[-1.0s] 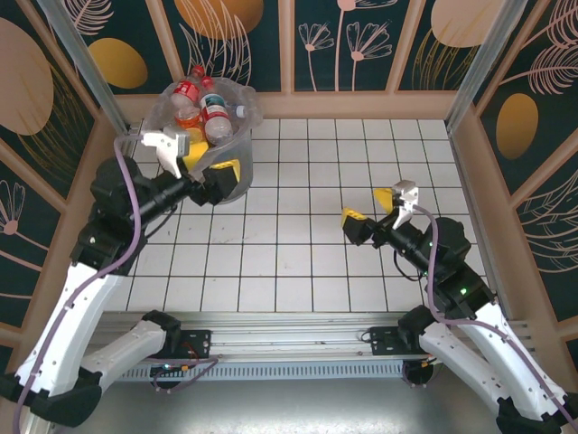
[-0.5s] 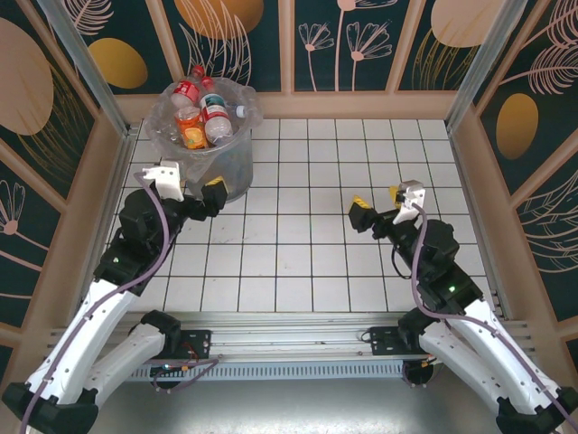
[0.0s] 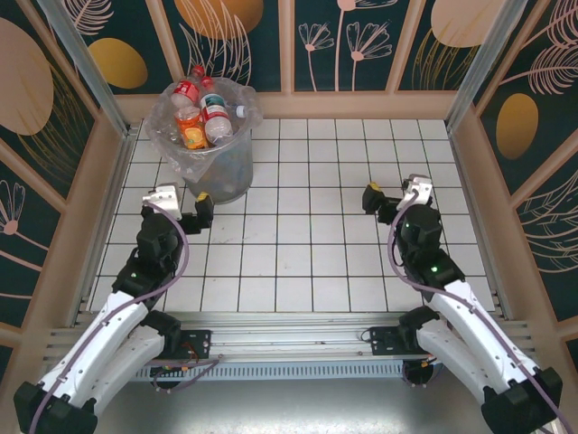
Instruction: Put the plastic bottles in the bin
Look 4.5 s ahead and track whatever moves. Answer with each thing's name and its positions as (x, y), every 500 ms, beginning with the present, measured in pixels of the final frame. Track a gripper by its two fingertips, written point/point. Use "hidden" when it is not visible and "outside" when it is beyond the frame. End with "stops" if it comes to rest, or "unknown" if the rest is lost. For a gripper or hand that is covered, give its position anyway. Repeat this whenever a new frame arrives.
robot's left gripper: (166, 195)/(202, 191) (159, 195)/(194, 188) (154, 199)/(188, 190) (155, 203)/(187, 195) (148, 204)/(180, 195) (152, 196)/(184, 189) (154, 194)/(186, 188) stops
robot's right gripper: (374, 184)/(410, 186) (393, 186)/(427, 192) (402, 191)/(436, 200) (403, 202)/(436, 210) (401, 199)/(434, 206) (390, 199)/(422, 201) (392, 194)/(424, 196) stops

